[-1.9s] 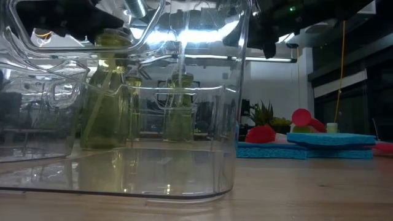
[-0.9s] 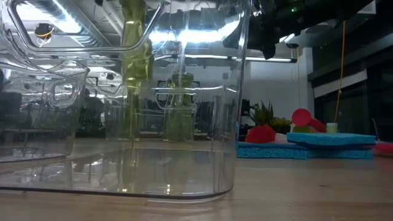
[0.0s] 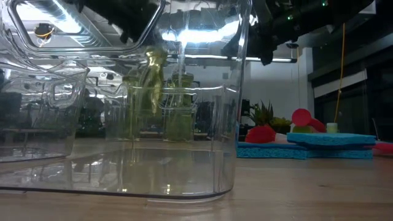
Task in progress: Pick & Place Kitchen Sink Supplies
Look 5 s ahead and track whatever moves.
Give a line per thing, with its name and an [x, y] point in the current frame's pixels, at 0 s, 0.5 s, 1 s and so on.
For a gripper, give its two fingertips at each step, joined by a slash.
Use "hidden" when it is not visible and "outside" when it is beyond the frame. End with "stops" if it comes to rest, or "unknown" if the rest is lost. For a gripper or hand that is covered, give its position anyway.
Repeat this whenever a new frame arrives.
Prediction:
yellow soap bottle: [151, 81] [149, 103] [148, 103] [145, 103] stops
robot's left gripper: [161, 43]/[164, 41] [155, 64]/[158, 62] [152, 67]/[158, 64] [145, 50]/[152, 43] [132, 44]/[134, 37] [120, 82]/[122, 74] [117, 76]/[111, 68] [112, 72]/[105, 63] [111, 62]/[103, 53] [111, 60]/[100, 51] [113, 74]/[107, 67]

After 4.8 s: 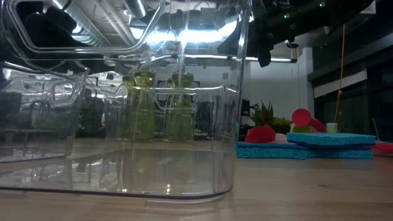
red dish brush: [336, 133] [336, 133] [336, 133] [336, 133] [336, 133] [336, 133] [331, 133] [303, 105] [268, 82] [227, 75] [187, 68]
yellow dish brush: [312, 135] [312, 135] [312, 135] [312, 135] [312, 135] [312, 135] [304, 136] [295, 135] [290, 134] stops
robot's left gripper: [113, 63]/[105, 55] [112, 83]/[106, 78] [113, 86]/[110, 82] stops
robot's right gripper: [220, 52]/[220, 52] [222, 57]/[222, 58] [227, 65]/[227, 66] [269, 69]/[268, 74] [320, 102]/[310, 104] [321, 131]/[306, 127] [307, 131]/[303, 130] [293, 117]/[291, 116] [233, 20]/[233, 23] outside outside

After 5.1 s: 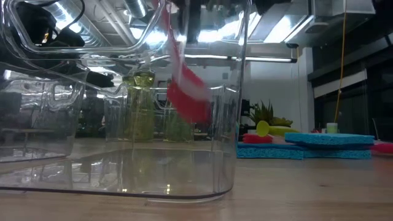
red dish brush: [179, 66] [163, 85] [126, 98] stops
yellow dish brush: [290, 134] [290, 134] [290, 134] [290, 134] [290, 134] [290, 134] [290, 134] [290, 134] [288, 134] [282, 133] [273, 107]
robot's right gripper: outside [153, 16]/[153, 27] [154, 33]/[157, 41] [198, 37]/[198, 44] [265, 86]/[262, 85] [311, 109]/[307, 106] [315, 128]/[307, 122] [313, 131]/[303, 124] [308, 144]/[300, 137] [296, 142]/[294, 140] [290, 130]/[289, 129]

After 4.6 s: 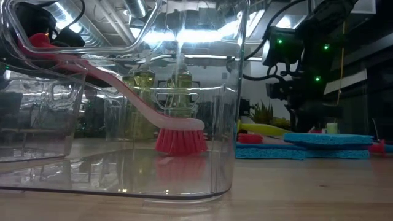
yellow dish brush: [281, 133] [271, 101] [258, 61] [230, 10] [198, 36] [178, 74] [183, 85] [131, 93] stops
robot's right gripper: [296, 142]/[295, 140] [283, 121]/[283, 120] [236, 48]/[237, 50] outside outside [157, 12]/[154, 16] [160, 27]/[156, 32] [159, 50]/[154, 57] [158, 43]/[151, 57] outside/[187, 11] [239, 52]/[236, 57]

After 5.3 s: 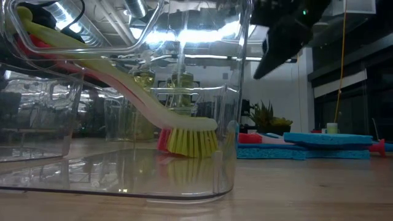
red dish brush: [306, 144] [306, 144] [306, 144] [306, 144] [297, 129] [261, 73] [246, 17] [233, 5] [211, 4] [198, 2] [196, 3]
blue sponge: [328, 139] [328, 139] [328, 139] [328, 139] [326, 139] [317, 138] stops
robot's left gripper: [113, 84]/[110, 80] [113, 84]/[110, 80] [113, 84]/[110, 80] [113, 84]/[110, 80] [113, 84]/[110, 80] [113, 84]/[110, 81] [113, 84]/[111, 82] [111, 27]/[97, 12] outside outside outside
robot's right gripper: [257, 79]/[255, 79] [277, 114]/[278, 112] [280, 124]/[282, 124] [277, 138]/[278, 136] [275, 145]/[275, 144] [237, 70]/[238, 71] outside outside outside outside outside

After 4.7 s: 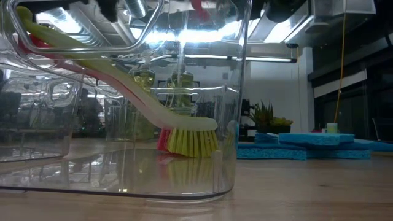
red dish brush: [196, 2] [196, 3] [196, 5] [195, 6] [175, 17] [133, 10] [127, 2] [148, 1] [160, 12] [128, 65] [115, 98]
robot's left gripper: outside outside outside outside outside outside outside outside [64, 3]/outside [65, 34]/[59, 22] [75, 40]/[68, 26]
robot's right gripper: outside outside outside outside outside outside/[204, 13] [260, 45]/[251, 66] [260, 69]/[258, 75] [252, 65]/[251, 72] stops

